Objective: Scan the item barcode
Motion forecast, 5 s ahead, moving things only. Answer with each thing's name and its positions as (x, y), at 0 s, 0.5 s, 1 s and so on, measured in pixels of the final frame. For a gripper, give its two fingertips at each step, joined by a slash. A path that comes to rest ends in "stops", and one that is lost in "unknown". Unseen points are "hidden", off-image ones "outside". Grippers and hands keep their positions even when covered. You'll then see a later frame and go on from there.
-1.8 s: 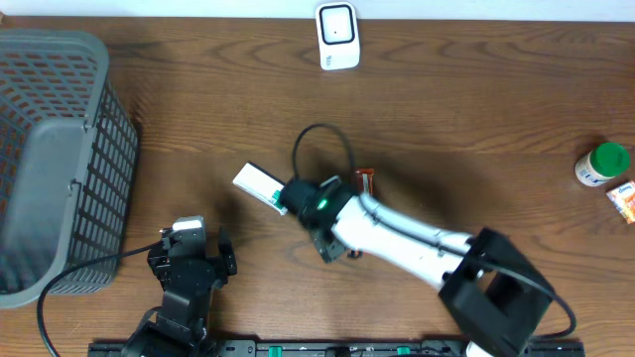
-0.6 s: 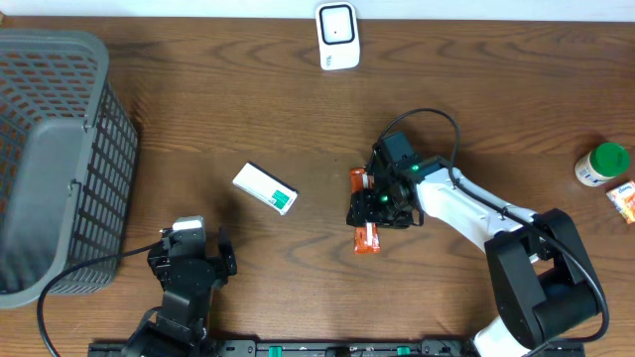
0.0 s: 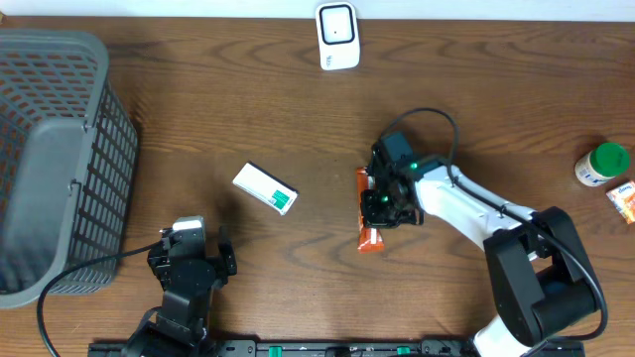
orange snack bar: (369, 209) (357, 197) (352, 205) (350, 211) (362, 213) (369, 214) (369, 214) (370, 213) (371, 208) (372, 204) (373, 202)
right gripper: (365, 218)/(377, 218) (364, 211)/(371, 205) (359, 218)/(366, 212) (355, 226)/(365, 218) (355, 233)/(381, 218) (353, 225)/(392, 210) (360, 232)/(394, 222) (370, 241)/(392, 229) (382, 240)/(383, 215) (394, 240)/(374, 201) (403, 239)/(375, 192)

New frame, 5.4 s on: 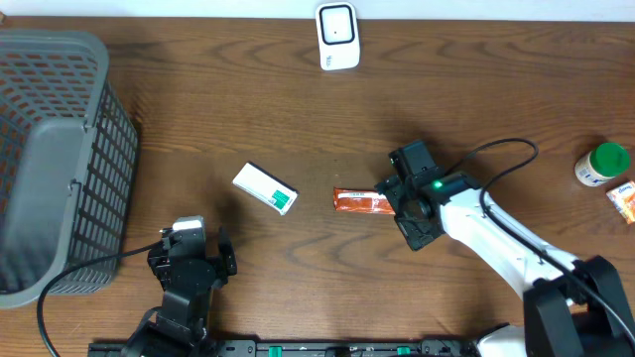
orange snack bar: (373, 202) (373, 202) (373, 202) (371, 200) (385, 199) (393, 201) (388, 144) hidden hidden (330, 28) (326, 19)
right gripper: (408, 238)/(380, 187) (411, 231)/(388, 182) (409, 220)/(388, 178) (396, 195)/(389, 183) (405, 184)/(400, 175) (415, 186)/(412, 177) (396, 127)/(397, 115) (368, 70)/(373, 63) (339, 12)/(349, 10) (318, 23)/(325, 19) (314, 17)/(320, 12)

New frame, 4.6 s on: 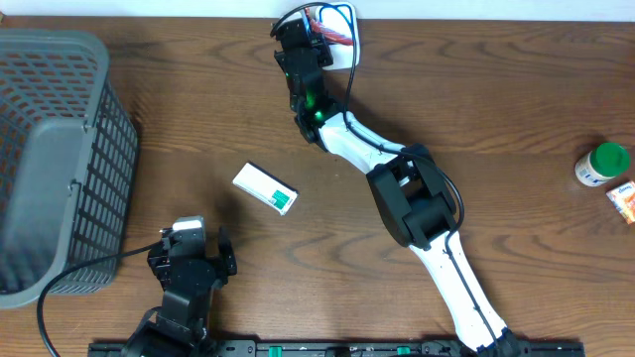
orange snack bar: (330, 28) (325, 17) (335, 6) (329, 24) hidden (483, 117) (503, 130) (522, 143) (538, 153) stops
right gripper: (317, 26)/(324, 21) (313, 15)/(319, 10) (314, 10)/(319, 5) (303, 28)/(310, 24) (294, 56)/(300, 50) (464, 91)/(475, 86) (403, 136)/(419, 121) (341, 181)/(363, 156) (285, 219)/(309, 183) (272, 219)/(290, 185) (271, 211)/(285, 188)

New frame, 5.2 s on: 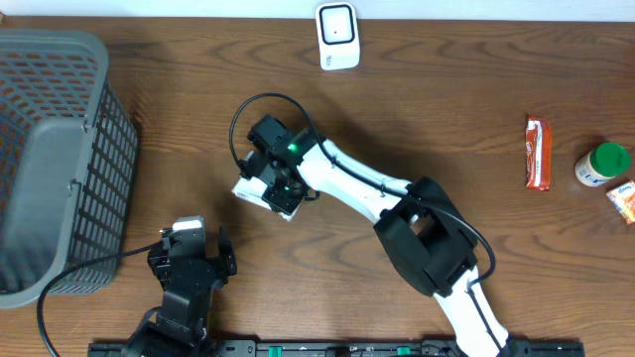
white and green box: (266, 195) (284, 180) (323, 142) (347, 96) (364, 36) (361, 20) (382, 42) hidden (574, 145) stops
right gripper: (271, 208)/(283, 189) (296, 195)/(306, 178) (333, 158)/(343, 143) (354, 114)/(366, 101) (366, 55)/(379, 45) (363, 37)/(375, 26) (382, 57)/(395, 45) (464, 95)/(476, 89) (549, 123)/(591, 135) (581, 109)/(617, 125) (597, 135)/(631, 157)

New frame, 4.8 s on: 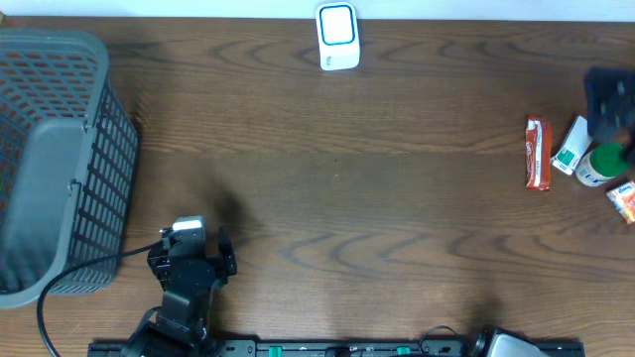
left gripper: (164, 230)/(222, 228) (164, 230)/(222, 228) (164, 230)/(222, 228) (164, 230)/(222, 228) (164, 230)/(222, 228) (164, 230)/(222, 228) (158, 231)/(216, 227) (147, 233)/(206, 225) (129, 228)/(186, 212) (122, 220)/(173, 196) (131, 216)/(179, 195)
right gripper: (597, 135)/(631, 157) outside (590, 285)/(605, 321) (553, 245)/(582, 274) (516, 204)/(558, 226) (497, 191)/(545, 211) stops

